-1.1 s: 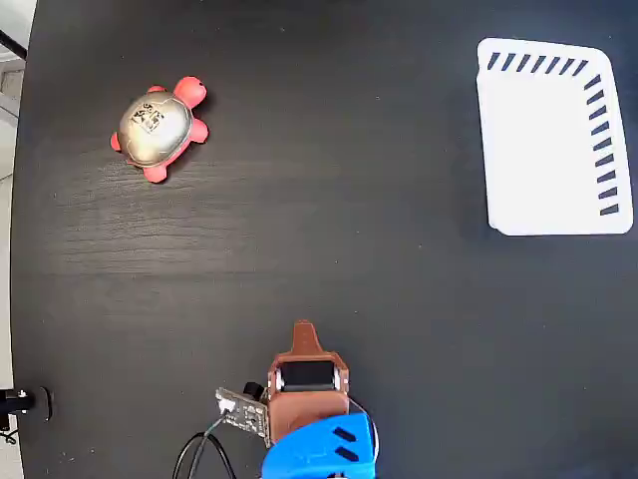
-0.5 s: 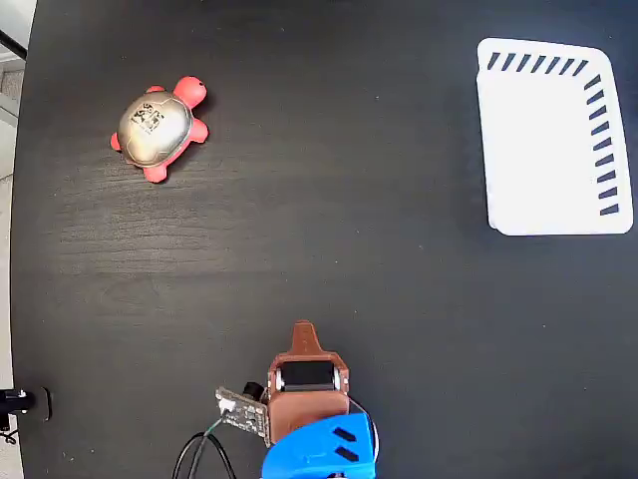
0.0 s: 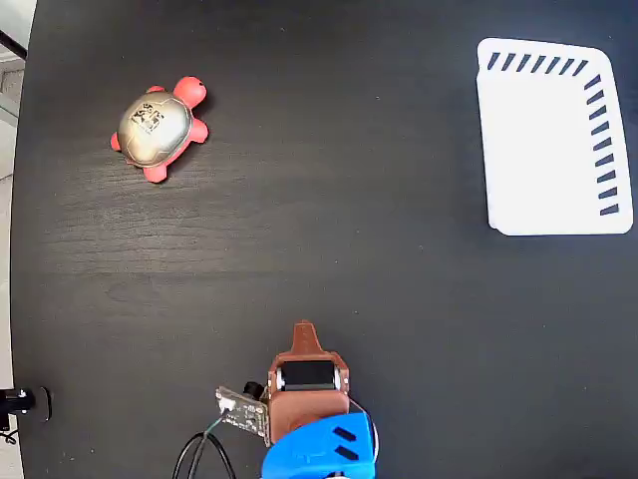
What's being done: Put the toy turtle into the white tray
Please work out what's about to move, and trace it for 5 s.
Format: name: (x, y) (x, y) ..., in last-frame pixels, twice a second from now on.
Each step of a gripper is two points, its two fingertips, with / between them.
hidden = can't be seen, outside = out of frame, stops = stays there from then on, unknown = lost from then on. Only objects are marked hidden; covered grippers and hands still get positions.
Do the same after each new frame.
pink toy turtle with metallic shell: (159, 128) (159, 128) (159, 128) (159, 128) (160, 128) (161, 129) (162, 129) (176, 138) (205, 154) (244, 171) (425, 196)
brown robot gripper: (304, 321)/(304, 325) (277, 283)/(279, 290) (232, 198)/(236, 210) (152, 132)/(176, 168) (110, 100)/(183, 181) (124, 103)/(182, 171) (138, 106)/(180, 161) (160, 116)/(192, 165) (191, 134)/(220, 186) (233, 152)/(257, 206) (435, 165)/(421, 222)

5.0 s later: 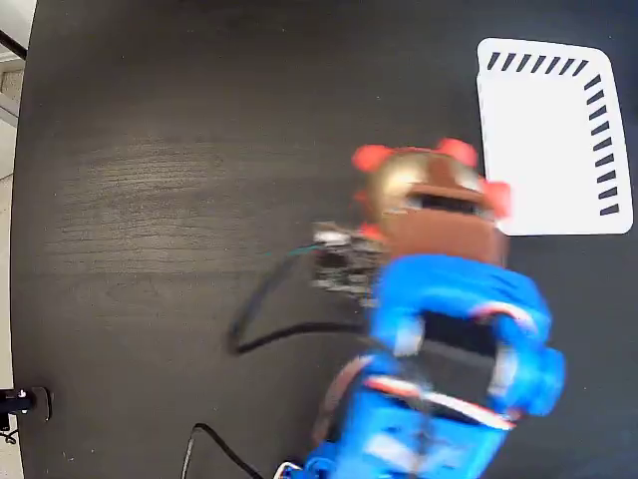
pink toy turtle with metallic shell: (425, 196) (546, 176) (559, 140) (539, 135) (535, 131) stops
brown robot gripper: (435, 165)/(421, 222) (569, 165)/(526, 206) (583, 131)/(543, 168) (563, 119)/(526, 160) (585, 106)/(518, 172) (592, 119)/(532, 186) (490, 173)/(451, 220) (380, 231)/(363, 256) (286, 283)/(288, 290) (292, 306)/(293, 311) (297, 316)/(297, 320)

